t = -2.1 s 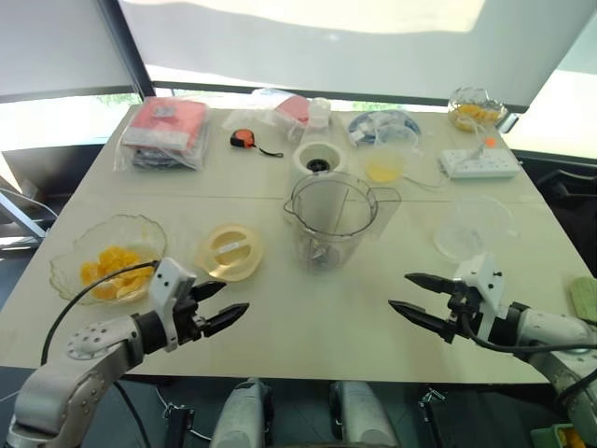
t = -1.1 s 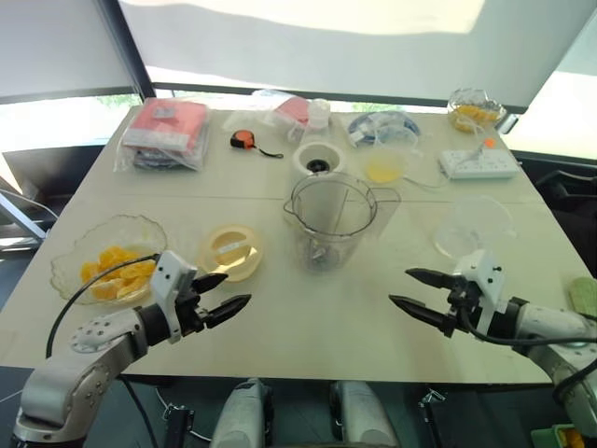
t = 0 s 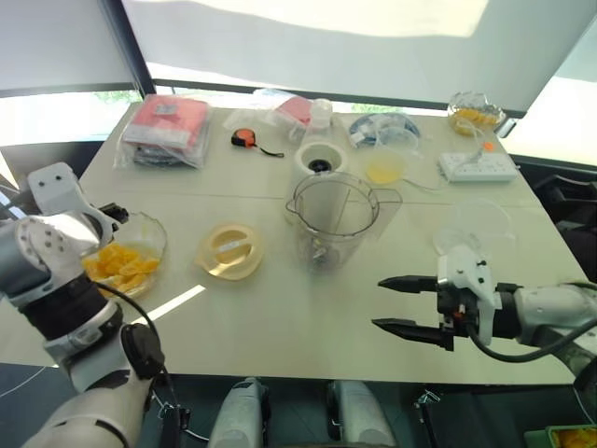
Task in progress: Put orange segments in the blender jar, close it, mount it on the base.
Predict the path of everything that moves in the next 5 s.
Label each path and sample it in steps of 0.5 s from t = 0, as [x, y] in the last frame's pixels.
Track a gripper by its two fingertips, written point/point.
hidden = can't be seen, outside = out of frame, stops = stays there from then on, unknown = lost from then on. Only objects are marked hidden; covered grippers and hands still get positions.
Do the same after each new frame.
orange segments: [117, 260] [117, 260] hidden hidden hidden hidden [149, 192] [281, 179] [349, 197] [334, 246] [332, 246]
left gripper: [117, 205]/[128, 216] [104, 229]/[140, 232] [110, 245]/[144, 240] [112, 255]/[143, 247] [114, 258]/[134, 255] [116, 228]/[128, 231] [148, 187]/[151, 193] [279, 173]/[284, 180] [351, 159]/[359, 173] [354, 96]/[373, 133] [315, 147]/[340, 184]
right gripper: [377, 284]/[371, 321] [376, 287]/[368, 322] [376, 283]/[367, 317] [377, 280]/[366, 314] [377, 276]/[366, 311] [392, 272]/[380, 303] [418, 261]/[403, 288] [437, 246]/[415, 267] [452, 237]/[423, 254] [463, 237]/[432, 250] [508, 264]/[504, 261]

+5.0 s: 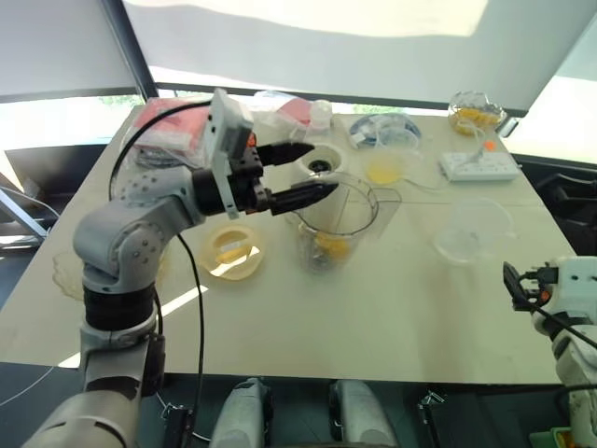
clear plastic measuring cup: [475, 230] [472, 229] [470, 228] [470, 221] [471, 211] [472, 201] [433, 153] [390, 136] [362, 135] [355, 141] [355, 143]
left gripper: [315, 147]/[340, 184] [284, 163]/[306, 196] [279, 173]/[301, 207] [270, 183]/[290, 218] [263, 185]/[283, 220] [256, 188]/[275, 222] [254, 186]/[272, 220] [255, 189]/[273, 223] [257, 194]/[275, 227] [261, 191]/[281, 223] [262, 189]/[282, 222]
right gripper: [508, 264]/[504, 261] [506, 248]/[487, 247] [507, 242]/[488, 247] [506, 231]/[490, 236] [506, 218]/[493, 221] [506, 204]/[496, 206] [476, 134]/[468, 139] [433, 97]/[426, 105] [396, 89]/[389, 97] [387, 84]/[381, 91] [385, 84]/[379, 89]

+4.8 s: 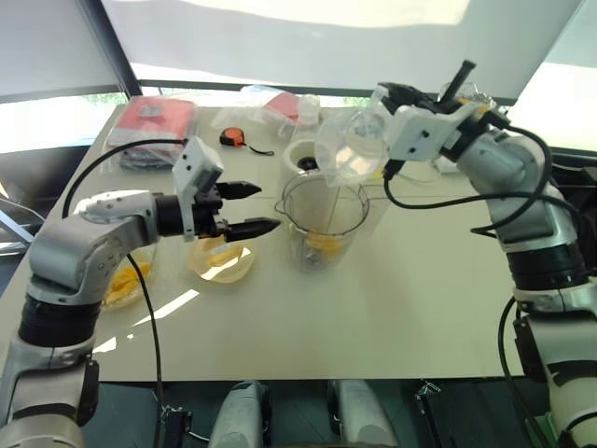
orange segments: [323, 245] [323, 245] [323, 245] [326, 245] [323, 245] [323, 245] [323, 245] [323, 245] [324, 245] [332, 245] [336, 246]
clear plastic measuring cup: [354, 145] [357, 141] [360, 138] [426, 97] [490, 157] [490, 196] [474, 207] [468, 210] [471, 211] [480, 215] [486, 218]
beige blender lid: [223, 255] [223, 255] [223, 255] [225, 254] [223, 255] [222, 255] [222, 255] [222, 255] [224, 254] [229, 252] [234, 244]
clear blender jar: [325, 219] [325, 219] [325, 219] [327, 219] [325, 219] [324, 219] [324, 219] [324, 219] [326, 219] [334, 219] [338, 219]
left gripper: [262, 189]/[282, 222] [263, 189]/[282, 222] [263, 189]/[282, 222] [264, 189]/[283, 221] [275, 173]/[294, 211] [271, 178]/[289, 216] [268, 185]/[287, 223] [269, 190]/[287, 228] [247, 202]/[263, 237] [234, 224]/[246, 251] [236, 229]/[244, 248]
right gripper: [383, 83]/[378, 88] [388, 84]/[382, 91] [393, 85]/[386, 94] [463, 87]/[454, 94] [524, 158]/[514, 161] [516, 196]/[505, 197] [502, 213]/[488, 217] [503, 218]/[478, 226] [526, 217]/[480, 225] [506, 225]/[460, 246] [472, 230]/[436, 262]

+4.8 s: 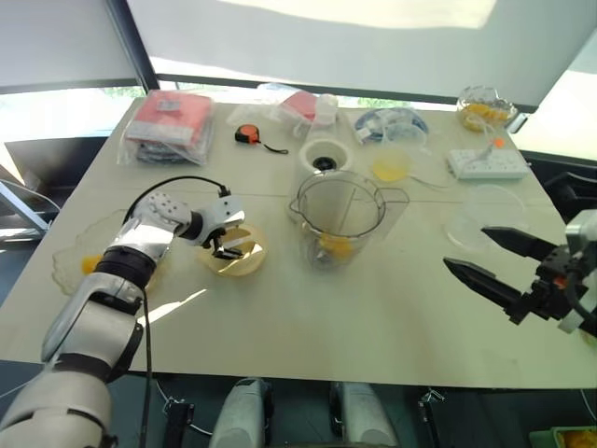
clear plastic measuring cup: [486, 217] [487, 218] [488, 219] [489, 220] [484, 218] [486, 218] [489, 220] [482, 219] [472, 217] [472, 220] [476, 223]
beige blender lid: [235, 249] [232, 236] [228, 223] [249, 157] [333, 174] [341, 199] [342, 213] [341, 216] stops
left gripper: [236, 234]/[244, 255] [235, 221]/[242, 238] [234, 207]/[241, 221] [260, 143]/[264, 158] [346, 160]/[346, 178] [358, 186]/[356, 204] [359, 199]/[357, 217] [357, 203]/[356, 221] [352, 206]/[351, 224] [350, 206]/[350, 223] [349, 200]/[354, 214]
right gripper: [480, 229]/[442, 259] [460, 231]/[427, 266] [439, 233]/[412, 274] [431, 239]/[405, 279] [435, 252]/[406, 284] [425, 256]/[393, 284] [414, 234]/[380, 256] [405, 216]/[371, 236] [396, 212]/[368, 233] [384, 218]/[374, 227] [385, 217]/[375, 225]

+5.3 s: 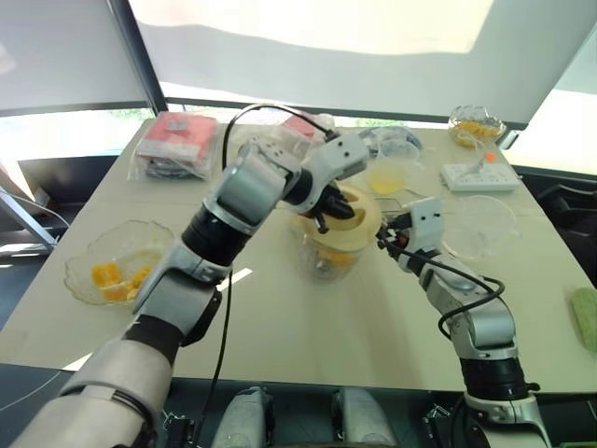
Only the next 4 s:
orange segments: [337, 255] [335, 252] [339, 203] [344, 155] [338, 127] [331, 134] [335, 144] [332, 150] [334, 152]
beige blender lid: [338, 217] [333, 215] [346, 143] [360, 71] [354, 33] [345, 45] [342, 61] [330, 68] [334, 70]
clear blender jar: [337, 231] [335, 227] [342, 174] [349, 122] [341, 92] [335, 105] [336, 114] [329, 120] [331, 121]
left gripper: [349, 203]/[355, 216] [336, 194]/[347, 224] [301, 189]/[316, 217] [265, 183]/[285, 211] [229, 181]/[253, 205] [218, 184]/[244, 206] [223, 185]/[249, 207] [228, 188]/[254, 208] [233, 189]/[258, 209]
right gripper: [385, 218]/[376, 227] [382, 216]/[372, 224] [392, 159]/[384, 167] [402, 102]/[395, 109] [394, 69]/[389, 77] [383, 77]/[379, 85] [385, 87]/[381, 94] [379, 94]/[375, 100] [382, 104]/[377, 110]

